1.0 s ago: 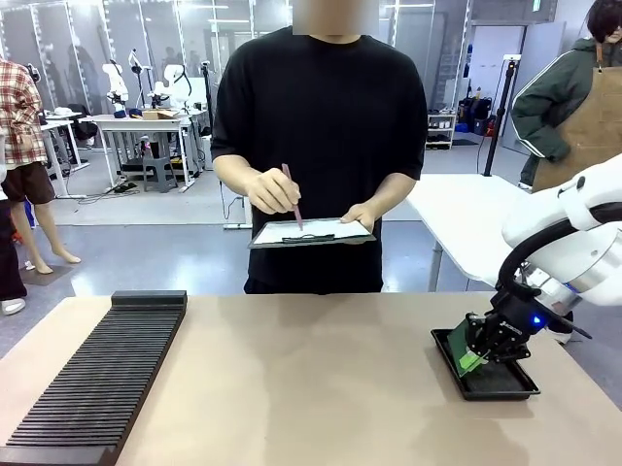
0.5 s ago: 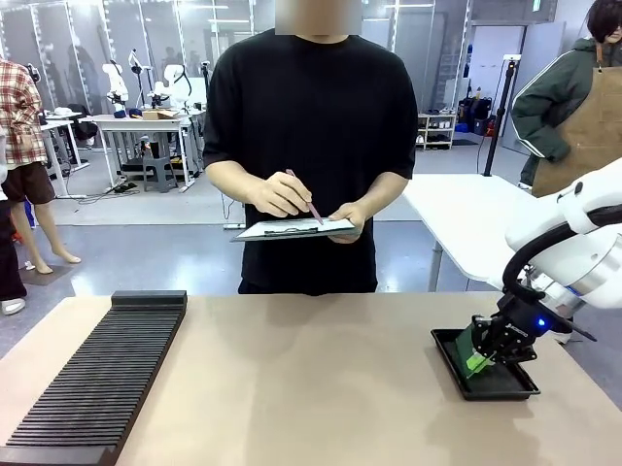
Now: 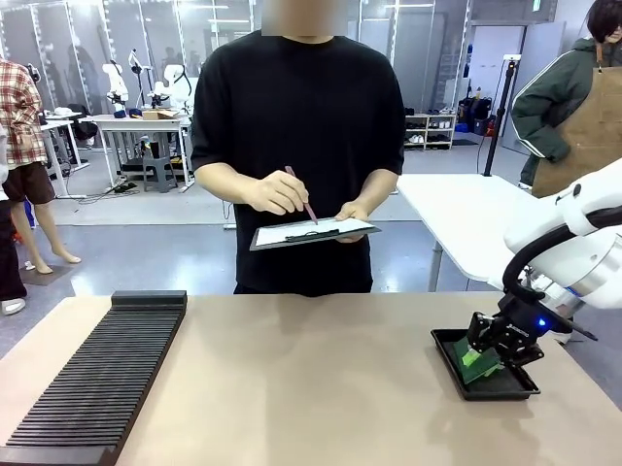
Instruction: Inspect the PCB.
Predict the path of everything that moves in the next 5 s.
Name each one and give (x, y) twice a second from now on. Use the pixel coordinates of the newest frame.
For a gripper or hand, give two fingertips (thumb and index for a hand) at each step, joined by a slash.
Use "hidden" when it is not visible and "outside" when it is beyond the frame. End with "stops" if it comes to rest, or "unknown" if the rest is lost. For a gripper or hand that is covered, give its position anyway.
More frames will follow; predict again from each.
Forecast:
green circuit board: (478, 360) (484, 365) stops
human hand on the left: (300, 189)/(307, 201) (266, 185)/(271, 199) (245, 181)/(250, 195) (246, 180)/(252, 191) (262, 178)/(268, 188) (294, 180)/(300, 189) (322, 197)/(329, 206) (302, 194)/(299, 205) (269, 194)/(276, 208) (244, 195)/(258, 218) (237, 194)/(248, 223)
human hand on the right: (336, 218)/(337, 238) (329, 215)/(327, 235) (320, 212)/(317, 232) (316, 211)/(315, 231) (327, 211)/(324, 230) (343, 209)/(337, 225) (359, 206)/(353, 221) (361, 206)/(348, 218) (343, 205)/(326, 215) (329, 207)/(308, 221) (328, 207)/(305, 226)
robot's right gripper: (495, 375)/(459, 355) (513, 368)/(470, 351) (529, 359)/(480, 345) (529, 357)/(480, 343) (529, 357)/(480, 343) (529, 357)/(480, 343) (580, 319)/(523, 298) outside/(619, 251) outside stops

